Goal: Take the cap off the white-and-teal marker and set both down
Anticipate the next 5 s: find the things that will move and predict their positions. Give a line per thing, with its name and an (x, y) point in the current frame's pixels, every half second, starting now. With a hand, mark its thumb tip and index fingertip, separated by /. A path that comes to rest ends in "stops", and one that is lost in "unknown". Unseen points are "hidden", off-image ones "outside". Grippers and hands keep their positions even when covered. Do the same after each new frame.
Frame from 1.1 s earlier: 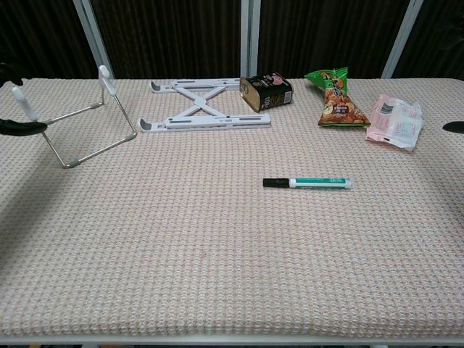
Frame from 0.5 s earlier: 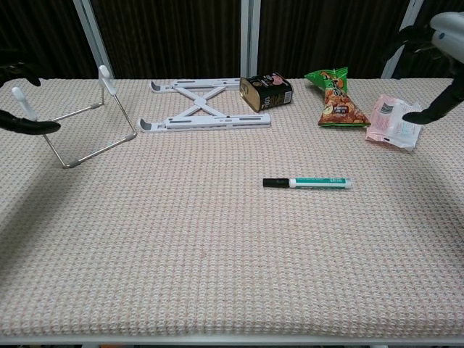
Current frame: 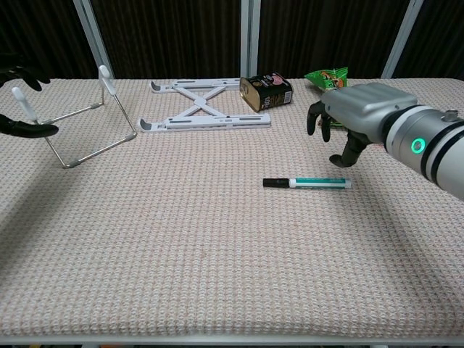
white-and-teal marker: (314, 183) (314, 183) (314, 183) (314, 183) (315, 181) (301, 150) (259, 88) (210, 78) (196, 85) (196, 92) (193, 99)
black marker cap: (276, 183) (276, 183) (276, 183) (276, 183) (277, 182) (263, 151) (222, 90) (175, 81) (160, 87) (159, 94) (155, 101)
left robot hand: (57, 130)/(41, 89) (59, 136)/(46, 95) (64, 141)/(52, 99) (63, 144)/(54, 102) (61, 149)/(52, 107) (64, 145)/(59, 103) (84, 111)/(87, 68) (118, 101)/(124, 59) (131, 107)/(135, 72) (136, 111)/(138, 83) (144, 111)/(144, 91)
right robot hand: (331, 159)/(310, 133) (327, 175)/(311, 157) (328, 187)/(314, 168) (325, 190)/(312, 173) (325, 187)/(315, 175) (313, 156)/(302, 144) (274, 94)/(263, 80) (227, 84)/(217, 70) (210, 91)/(201, 78) (207, 98)/(198, 85) (203, 105)/(194, 92)

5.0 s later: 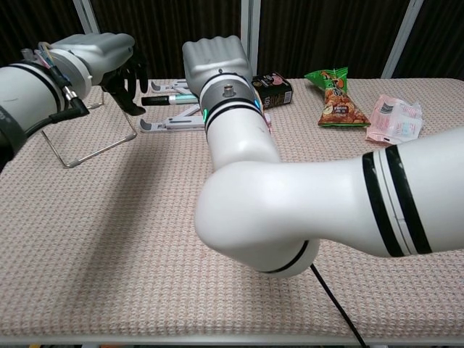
white-and-teal marker: (193, 99) (193, 99) (193, 99) (194, 102) (196, 107) (215, 108) (265, 126) (305, 156) (317, 175) stops
black marker cap: (155, 101) (155, 101) (155, 101) (155, 103) (155, 107) (162, 153) (181, 153) stops
left robot hand: (144, 111)/(144, 91) (146, 112)/(145, 96) (148, 110)/(145, 99) (149, 112)/(145, 101) (149, 115)/(144, 104) (129, 112)/(120, 102) (94, 123)/(82, 115) (67, 128)/(58, 113) (50, 136)/(46, 104) (33, 122)/(28, 81) outside
right robot hand: (203, 105)/(194, 92) (203, 105)/(194, 92) (203, 105)/(194, 92) (203, 108)/(194, 95) (204, 113)/(194, 100) (225, 114)/(216, 100) (279, 133)/(269, 120) (318, 162)/(307, 144) (344, 172)/(328, 136) (384, 141)/(362, 81) outside

